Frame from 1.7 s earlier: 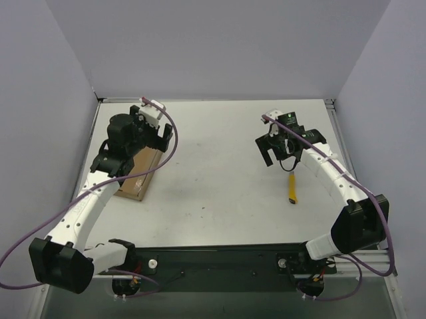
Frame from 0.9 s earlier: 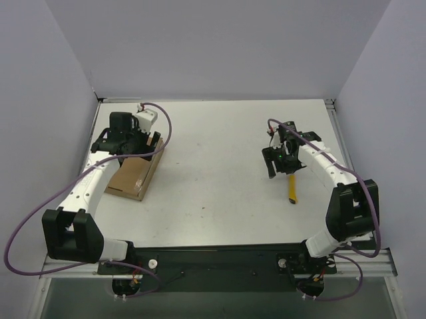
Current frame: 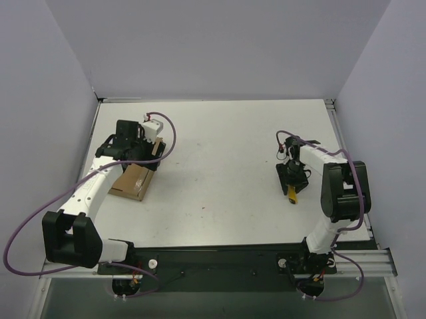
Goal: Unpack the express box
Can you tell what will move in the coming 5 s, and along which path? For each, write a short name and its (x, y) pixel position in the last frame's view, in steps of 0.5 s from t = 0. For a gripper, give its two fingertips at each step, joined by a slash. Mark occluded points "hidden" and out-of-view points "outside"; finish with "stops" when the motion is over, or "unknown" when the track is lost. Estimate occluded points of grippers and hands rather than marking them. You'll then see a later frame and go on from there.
yellow utility knife: (292, 187) (261, 175) (231, 165) (226, 170) (226, 171) (227, 156) (228, 137) (230, 131) (234, 129) (235, 140) (234, 145)
robot's left gripper: (141, 155)/(160, 164) (161, 156)/(175, 170) (205, 148)/(208, 170) (219, 150)/(218, 166) (218, 167)/(218, 167) (210, 135)/(210, 136) (221, 143)/(221, 144) (222, 140)/(222, 141) (217, 132)/(222, 145) (216, 134)/(220, 151) (220, 142)/(222, 155)
robot's right gripper: (286, 194)/(294, 193) (263, 187)/(265, 185) (233, 173)/(234, 170) (226, 178)/(227, 176) (227, 177)/(227, 174) (249, 127)/(259, 117) (230, 129)/(235, 120) (231, 129)/(233, 125) (237, 124)/(237, 123) (236, 152)/(236, 151) (233, 143)/(233, 141)

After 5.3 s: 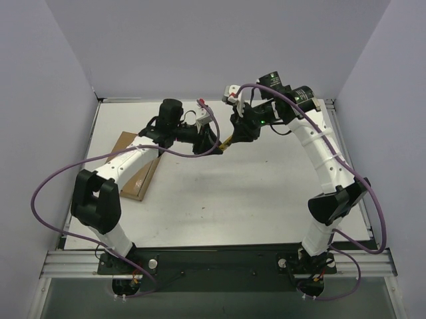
yellow utility knife: (231, 140) (235, 123) (240, 122) (240, 123) (241, 125) (244, 128) (244, 127) (261, 119) (262, 110) (256, 104) (252, 115)
robot's left gripper: (223, 146)/(224, 152) (230, 138)/(230, 139) (237, 136)/(237, 137) (237, 138)/(237, 139) (239, 140)/(239, 141) (240, 141)/(240, 142) (240, 141)/(240, 142) (222, 127)/(223, 131) (144, 118)/(144, 118) (96, 155)/(96, 155) (106, 169)/(106, 169)
robot's right gripper: (230, 140)/(230, 139) (238, 116)/(245, 109) (247, 108)/(250, 105) (241, 133)/(245, 124) (238, 130)/(242, 124) (235, 132)/(237, 128) (236, 132)/(236, 130) (256, 118)/(257, 117) (257, 109)/(259, 108) (253, 103)/(255, 103) (248, 114)/(249, 114)

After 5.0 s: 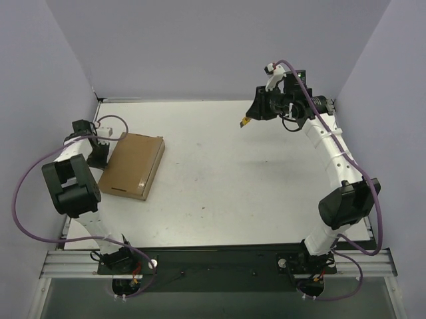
brown cardboard box: (132, 166) (147, 164) (151, 163) (151, 163) (168, 160) (184, 166) (188, 168) (190, 181) (193, 197) stops
yellow utility knife: (252, 115) (251, 124) (250, 128) (251, 131) (251, 133) (252, 135) (252, 133) (245, 135) (235, 137) (224, 132) (211, 146)
robot's left gripper: (106, 169)/(106, 169) (127, 185)/(127, 185) (123, 125)/(136, 130) (124, 147)/(138, 146) (135, 167)/(151, 165) (147, 159)/(161, 161) (170, 130)/(181, 136) (172, 151)/(182, 154) (170, 171)/(184, 173) (181, 160)/(191, 160) (182, 165)/(189, 163)
robot's right gripper: (248, 114)/(249, 114) (247, 126)/(249, 126) (245, 128)/(247, 127) (247, 133)/(248, 132) (246, 134)/(248, 133) (247, 135)/(249, 134) (247, 133)/(249, 133) (244, 135)/(246, 134) (231, 139)/(233, 138) (220, 134)/(221, 133) (207, 146)/(209, 145)

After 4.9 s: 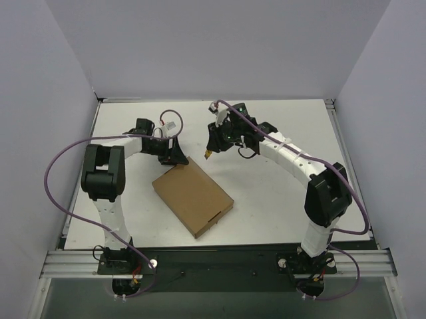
yellow utility knife: (212, 146) (204, 144) (204, 151) (205, 154) (207, 159) (212, 161) (213, 163) (212, 164) (212, 165) (212, 166) (216, 170)
robot's right gripper: (208, 148)/(210, 147) (198, 147)/(200, 146) (199, 154)/(201, 152) (200, 157)/(202, 156) (200, 161)/(202, 160) (208, 164)/(210, 162) (208, 166)/(210, 165) (208, 168)/(210, 166) (207, 169)/(209, 167) (207, 169)/(209, 168) (211, 175)/(212, 174)

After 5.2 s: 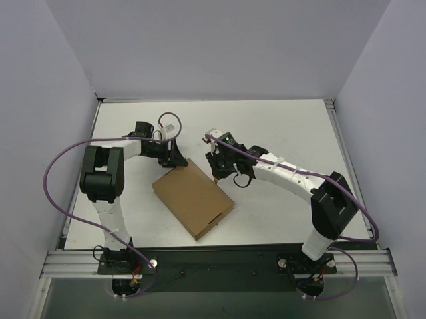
robot's left gripper: (182, 168)/(188, 165) (182, 168)/(188, 165) (182, 168)/(188, 165) (182, 168)/(188, 165) (182, 168)/(188, 165) (182, 167)/(188, 165) (182, 167)/(188, 165) (182, 167)/(188, 165) (181, 167)/(187, 164) (191, 161)/(195, 164) (195, 179)/(197, 178)

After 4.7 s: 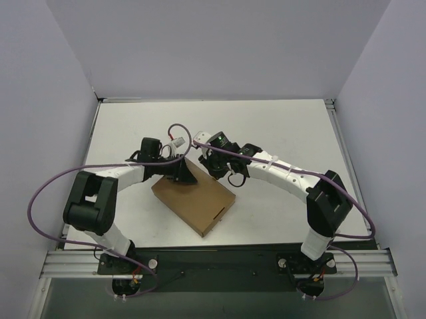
brown cardboard box: (194, 196) (193, 193) (192, 191) (192, 191) (194, 192) (201, 196) (209, 201) (210, 201) (222, 198) (226, 197) (226, 197)
yellow utility knife: (214, 170) (223, 177) (230, 174) (233, 146) (241, 151) (256, 146) (271, 141) (244, 137) (261, 140) (271, 142) (258, 143)
robot's left gripper: (194, 181)/(198, 181) (193, 178)/(195, 177) (193, 175)/(196, 174) (173, 152)/(175, 153) (159, 192)/(159, 192) (204, 131)/(207, 135) (184, 164)/(184, 164) (183, 212)/(183, 212) (194, 178)/(194, 178) (211, 166)/(211, 166) (196, 230)/(196, 230)
robot's right gripper: (211, 173)/(213, 172) (221, 181)/(223, 179) (229, 184)/(230, 182) (230, 150)/(232, 148) (237, 158)/(238, 156) (255, 165)/(256, 164) (269, 144)/(271, 143) (240, 138)/(241, 137) (257, 141)/(259, 140) (271, 147)/(273, 146) (251, 145)/(253, 144)

